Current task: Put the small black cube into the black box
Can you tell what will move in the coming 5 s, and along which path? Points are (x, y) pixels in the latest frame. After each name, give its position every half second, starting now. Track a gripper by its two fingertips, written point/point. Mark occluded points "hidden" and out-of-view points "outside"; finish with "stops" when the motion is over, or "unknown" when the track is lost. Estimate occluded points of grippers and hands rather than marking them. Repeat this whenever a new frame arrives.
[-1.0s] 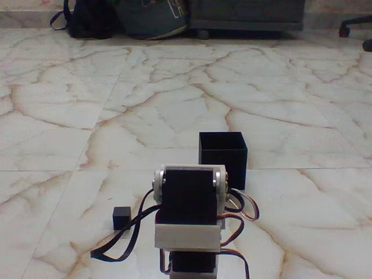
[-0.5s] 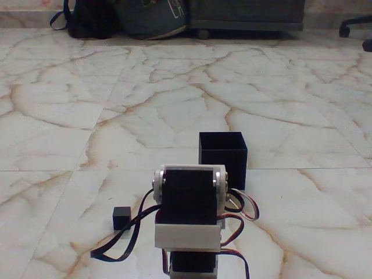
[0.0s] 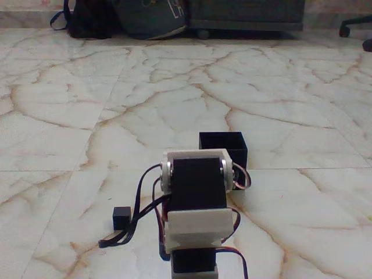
small black cube: (122, 218) (122, 218) (123, 218) (128, 218) (137, 217) hidden hidden hidden hidden hidden hidden
gripper: (195, 266)/(189, 266) (148, 210)/(140, 210) (129, 223)/(123, 222) (138, 228)/(134, 227) (145, 216)/(142, 215) (182, 162)/(180, 162) (223, 128)/(221, 128) (225, 124)/(222, 124) (212, 107)/(208, 106) (209, 133)/(205, 133) (207, 168)/(202, 168)

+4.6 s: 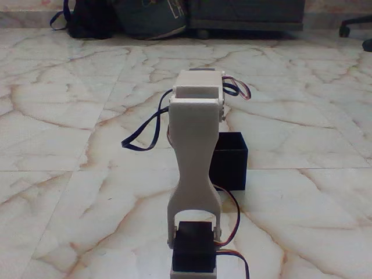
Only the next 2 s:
gripper: (209, 136)/(204, 136) (207, 174)/(202, 173) (213, 231)/(208, 230) outside outside

